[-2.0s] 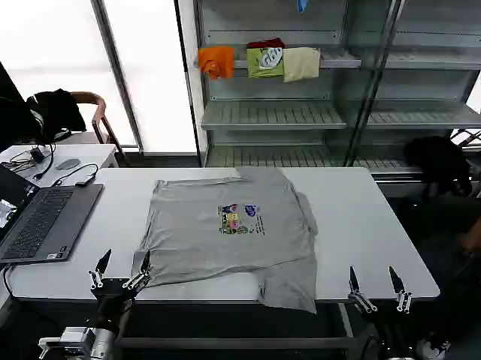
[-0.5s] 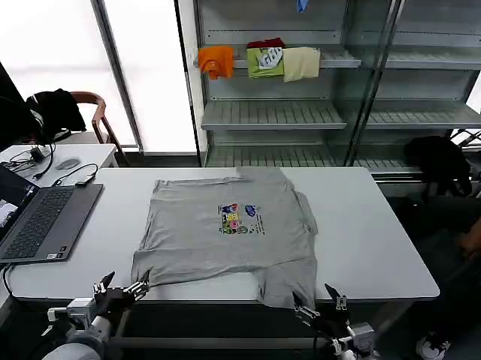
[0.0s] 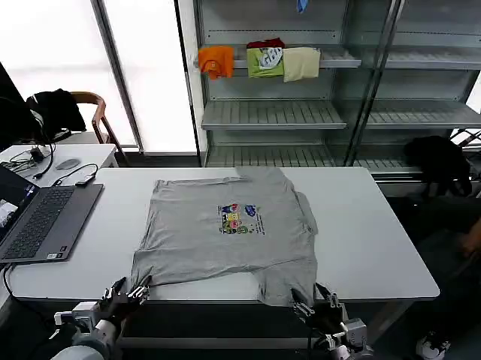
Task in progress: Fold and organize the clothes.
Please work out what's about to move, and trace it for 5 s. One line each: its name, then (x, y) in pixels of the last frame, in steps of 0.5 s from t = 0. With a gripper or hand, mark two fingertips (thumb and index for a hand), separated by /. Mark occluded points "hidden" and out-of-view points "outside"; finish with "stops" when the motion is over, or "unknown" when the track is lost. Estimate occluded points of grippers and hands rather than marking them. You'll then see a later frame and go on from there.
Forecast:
grey printed shirt: (232, 232) (232, 230) (232, 227) (231, 218) (231, 210) stops
human hand: (461, 239)/(464, 256) (461, 239)/(464, 255) (460, 239)/(463, 254) (460, 239)/(463, 254) (461, 240)/(464, 255) (466, 246)/(467, 261) (472, 252)/(471, 267) (470, 251)/(470, 264) (467, 248)/(469, 259) stops
robot's left gripper: (139, 277)/(140, 277) (142, 272)/(142, 272) (144, 251)/(144, 251) (151, 225)/(151, 225) (155, 209)/(155, 209) (154, 209)/(157, 208) (142, 205)/(167, 201) (138, 201)/(164, 199) (132, 204)/(160, 203) (133, 218)/(159, 217) (139, 229)/(164, 226)
robot's right gripper: (296, 285)/(307, 282) (301, 280)/(301, 280) (304, 261)/(304, 261) (303, 232)/(303, 232) (299, 199)/(299, 199) (296, 193)/(296, 193) (285, 195)/(308, 189) (294, 185)/(318, 179) (306, 178)/(331, 172) (306, 197)/(330, 191) (296, 222)/(320, 217)

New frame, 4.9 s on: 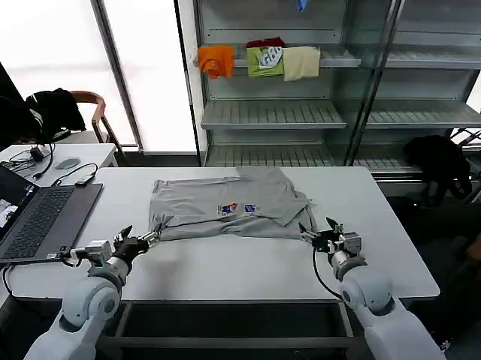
grey printed shirt: (231, 206) (231, 206) (231, 206) (231, 208) (230, 210) (230, 213) (228, 226) (227, 238) stops
robot's left gripper: (137, 226)/(162, 224) (144, 233)/(168, 231) (152, 233)/(165, 232) (156, 235)/(156, 235) (148, 230)/(148, 230) (140, 233)/(140, 233) (131, 255)/(132, 255) (107, 275)/(138, 270) (101, 260)/(134, 256) (125, 221)/(155, 220) (143, 202)/(169, 202)
robot's right gripper: (298, 221)/(322, 216) (291, 226)/(314, 220) (292, 226)/(309, 222) (300, 224)/(302, 223) (306, 221)/(306, 221) (310, 230)/(310, 230) (312, 245)/(312, 245) (298, 270)/(323, 259) (310, 260)/(337, 250) (315, 210)/(341, 202) (290, 172)/(313, 166)

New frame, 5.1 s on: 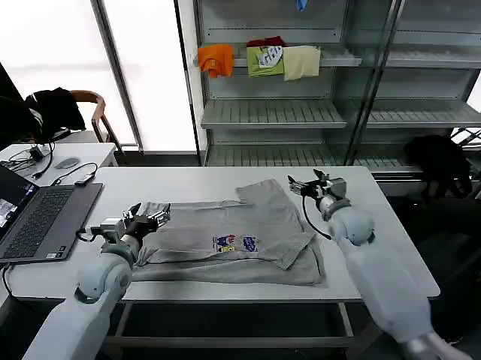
robot's left gripper: (145, 201)/(169, 201) (142, 198)/(166, 198) (140, 201)/(163, 200) (150, 207)/(150, 207) (149, 206)/(150, 206) (150, 196)/(151, 196) (152, 196)/(152, 196) (157, 198)/(158, 198) stops
robot's right gripper: (285, 171)/(306, 165) (265, 174)/(285, 168) (258, 183)/(276, 176) (263, 187)/(272, 184) (267, 182)/(267, 182) (266, 170)/(266, 170) (261, 173)/(280, 164) (268, 182)/(287, 174) (265, 191)/(283, 184) (269, 191)/(269, 191) (268, 192)/(268, 192)

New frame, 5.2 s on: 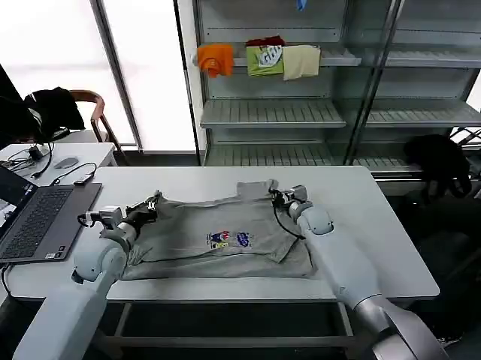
grey printed shirt: (222, 236) (222, 238) (222, 242) (222, 250) (222, 252) (222, 252) (222, 252) (222, 252) (222, 252) (223, 252) (204, 249)
human hand: outside outside outside outside (458, 210)/(442, 202) (441, 212)/(427, 205) (444, 211)/(430, 204) (452, 219)/(441, 210) (458, 223)/(451, 217) (462, 220)/(455, 223) (461, 220)/(452, 223)
robot's left gripper: (157, 193)/(157, 193) (143, 195)/(143, 195) (134, 217)/(135, 217) (133, 230)/(134, 230) (124, 235)/(146, 237) (111, 239)/(135, 242) (112, 236)/(142, 238) (126, 244)/(152, 238) (133, 248)/(142, 245) (145, 247)/(145, 247) (128, 232)/(128, 232)
robot's right gripper: (269, 184)/(269, 184) (268, 167)/(268, 167) (275, 181)/(275, 181) (275, 206)/(275, 206) (273, 224)/(298, 218) (301, 236)/(328, 235) (315, 213)/(345, 213) (318, 206)/(347, 203) (327, 207)/(357, 203) (327, 206)/(357, 203) (324, 203)/(354, 199)

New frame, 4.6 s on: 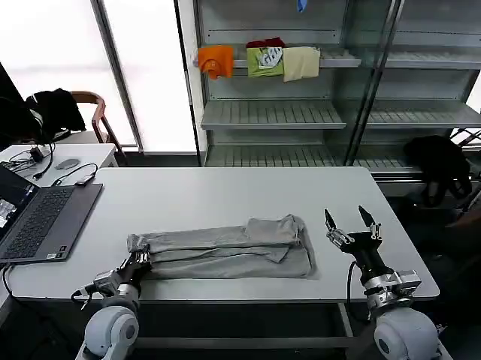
grey printed shirt: (223, 252) (199, 248) (165, 240) (190, 244) (198, 245) (200, 246) (200, 247) (201, 247) (201, 247) (203, 247) (162, 232)
robot's left gripper: (144, 246)/(144, 246) (118, 226)/(118, 226) (94, 194)/(94, 194) (174, 207)/(175, 207) (222, 221)/(224, 221) (224, 221)/(249, 228) (211, 199)/(239, 207) (148, 223)/(174, 225) (168, 238)/(168, 238) (172, 239)/(172, 239) (136, 214)/(136, 214)
robot's right gripper: (327, 206)/(357, 202) (324, 202)/(353, 199) (322, 201)/(351, 198) (322, 202)/(352, 199) (320, 202)/(350, 199) (319, 202)/(349, 199) (318, 203)/(348, 199) (318, 202)/(347, 199) (315, 205)/(344, 201) (314, 205)/(342, 201) (309, 202)/(337, 198)

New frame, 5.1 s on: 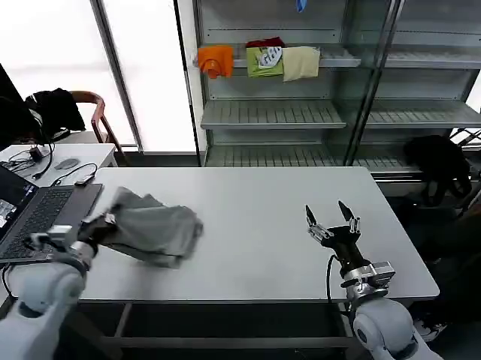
grey printed shirt: (152, 229) (156, 229) (161, 230) (165, 230) (166, 230) (169, 230) (175, 228) (181, 227) (219, 222) (228, 222) (228, 222)
human hand: outside outside outside (448, 200)/(432, 198) (447, 207)/(432, 202) stops
robot's left gripper: (119, 204)/(119, 204) (117, 183)/(119, 183) (185, 201)/(208, 214) (196, 166)/(223, 178) (147, 172)/(178, 182) (140, 184)/(171, 194) (140, 188)/(171, 197) (121, 183)/(152, 187) (118, 184)/(148, 186) (125, 188)/(155, 191) (128, 203)/(158, 207)
robot's right gripper: (308, 202)/(336, 198) (308, 202)/(337, 198) (305, 204)/(334, 199) (293, 203)/(321, 198) (245, 205)/(270, 202) (199, 222)/(216, 218) (197, 227)/(197, 227) (214, 220)/(214, 220) (241, 218)/(264, 212) (270, 201)/(292, 193) (311, 205)/(340, 200)

